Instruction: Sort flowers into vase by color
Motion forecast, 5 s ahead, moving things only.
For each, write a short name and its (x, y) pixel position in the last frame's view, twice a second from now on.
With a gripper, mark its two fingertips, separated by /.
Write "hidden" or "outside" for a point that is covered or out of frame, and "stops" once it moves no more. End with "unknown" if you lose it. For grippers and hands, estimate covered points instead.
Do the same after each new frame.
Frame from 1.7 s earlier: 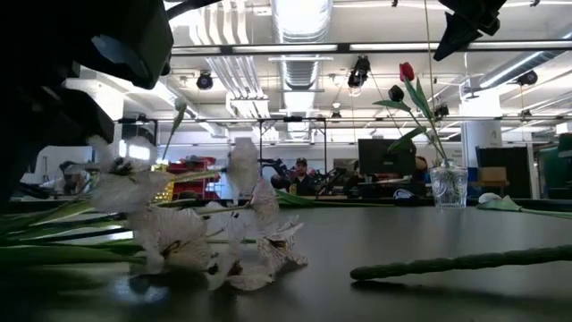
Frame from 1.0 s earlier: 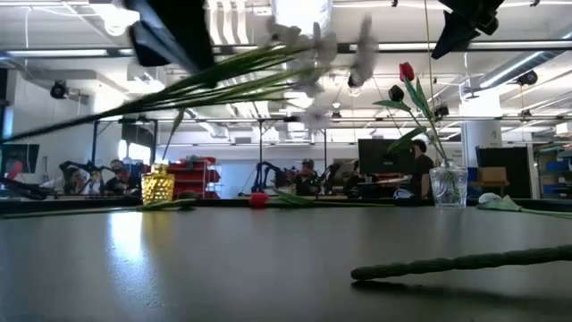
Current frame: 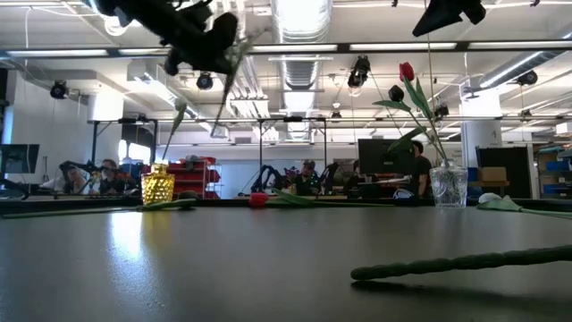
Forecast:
white flower bunch: (234, 70) (201, 77) (168, 84) (164, 97) (164, 112) (163, 126) (163, 135) stops
robot's left gripper: (231, 72)/(231, 72) (179, 72)/(179, 72) (162, 83)/(162, 83) (164, 94)/(164, 94) (164, 112)/(164, 112) (164, 127)/(164, 127) (164, 137)/(164, 137) (162, 132)/(166, 132) (158, 137)/(166, 137) (172, 114)/(179, 112) (178, 138)/(179, 137)
robot's right gripper: (414, 35)/(414, 35) (407, 34)/(407, 34) (404, 32)/(404, 32) (403, 30)/(403, 30) (403, 29)/(403, 29) (399, 21)/(399, 21) (393, 21)/(393, 21) (393, 21)/(393, 21) (393, 21)/(393, 21) (392, 20)/(392, 20) (388, 21)/(388, 21)

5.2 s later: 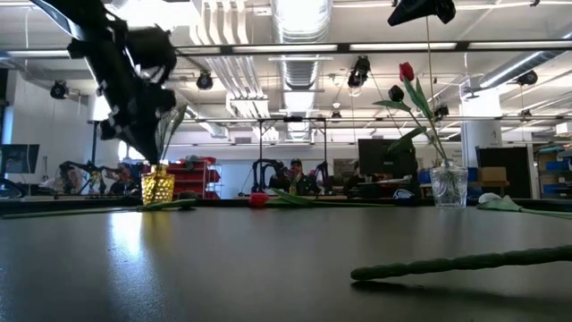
black tulip: (123, 208) (123, 208) (125, 208) (141, 199) (217, 109) (280, 52) (311, 35) (325, 30) (349, 25) (433, 34) (464, 48)
robot's left gripper: (152, 164)/(153, 163) (144, 192)/(150, 193) (134, 209)/(142, 211) (152, 198)/(152, 198) (231, 104)/(231, 104) (285, 43)/(285, 43) (325, 22)/(325, 22) (328, 15)/(328, 15) (327, 37)/(327, 27) (324, 46)/(324, 34) (322, 50)/(323, 39)
robot's right gripper: (390, 24)/(390, 25) (389, 23)/(389, 23) (389, 23)/(389, 23) (390, 25)/(390, 25) (377, 39)/(377, 40) (344, 34)/(344, 34) (328, 4)/(332, 17) (329, 3)/(331, 9) outside (427, 13)/(428, 14) (451, 30)/(452, 30)

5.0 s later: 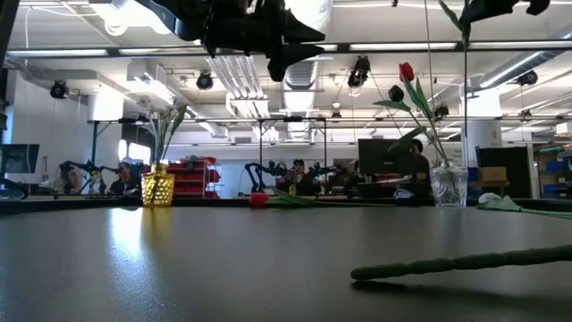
black tulip: (464, 48) (459, 64) (456, 72) (449, 78) (443, 85) (447, 97) (447, 112) (439, 109) (429, 108) (433, 106) (434, 106)
robot's right gripper: (451, 30)/(452, 30) (448, 46)/(448, 46) (446, 53)/(447, 53) (442, 59)/(442, 59) (439, 62)/(439, 62) (443, 77)/(444, 77) (447, 95)/(449, 95) (435, 91)/(445, 91) (433, 73)/(444, 74) (454, 64)/(463, 66) (490, 86)/(496, 87)

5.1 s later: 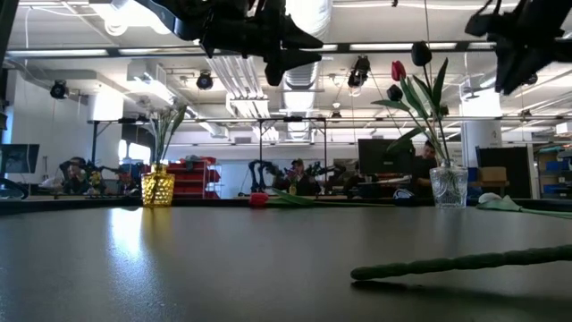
white tulip: (517, 207) (517, 207) (517, 207) (517, 207) (514, 207) (506, 193) (497, 158) (486, 114) (470, 58) (438, 28) (413, 17)
robot's left gripper: (319, 57)/(321, 46) (319, 59)/(320, 49) (319, 60)/(320, 50) (319, 60)/(320, 50) (318, 60)/(320, 50) (318, 60)/(320, 50) (318, 60)/(320, 50) (319, 60)/(320, 49) (317, 50)/(318, 39) (314, 37)/(315, 25) (309, 18)/(308, 6)
robot's right gripper: (498, 98)/(503, 99) (511, 136)/(519, 137) (514, 172)/(524, 172) (518, 195)/(531, 194) (523, 211)/(528, 211) (519, 201)/(520, 201) (504, 172)/(504, 172) (487, 115)/(487, 115) (475, 57)/(476, 57) (424, 18)/(424, 18) outside

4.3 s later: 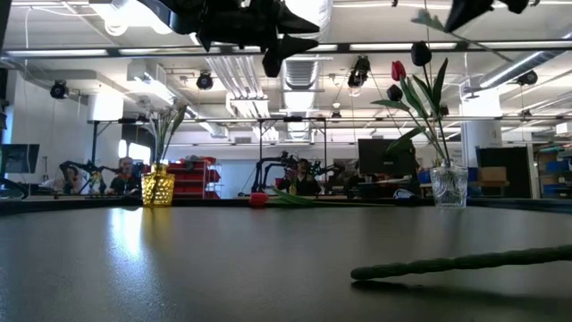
white tulip: (449, 32) (423, 21) (397, 11) (372, 0) (346, 0) (337, 0) (333, 0) (330, 0) (318, 0) (263, 2) (220, 12)
robot's left gripper: (316, 43)/(317, 31) (310, 26)/(311, 14) (306, 10)/outside outside outside outside outside outside outside outside (231, 24)/(231, 24)
robot's right gripper: (445, 34)/(445, 34) (412, 3)/(412, 3) outside outside outside outside outside outside outside outside outside

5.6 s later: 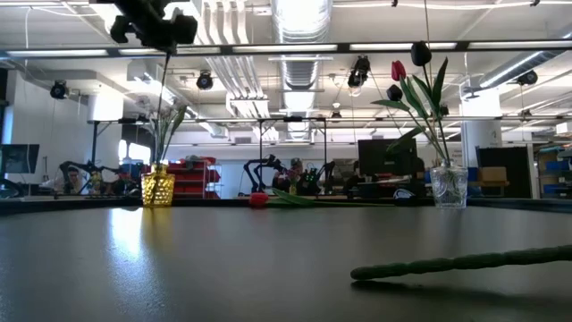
white tulip: (169, 46) (166, 62) (164, 70) (161, 78) (154, 95) (149, 103) (143, 107) stops
robot's left gripper: (176, 52)/(176, 52) (172, 65)/(172, 65) (172, 68)/(172, 68) (167, 78)/(167, 78) (160, 97)/(160, 97) (149, 100)/(153, 100) (142, 102)/(155, 103) (137, 95)/(151, 96) (133, 77)/(145, 74) (145, 53)/(149, 48) (147, 38)/(147, 38)

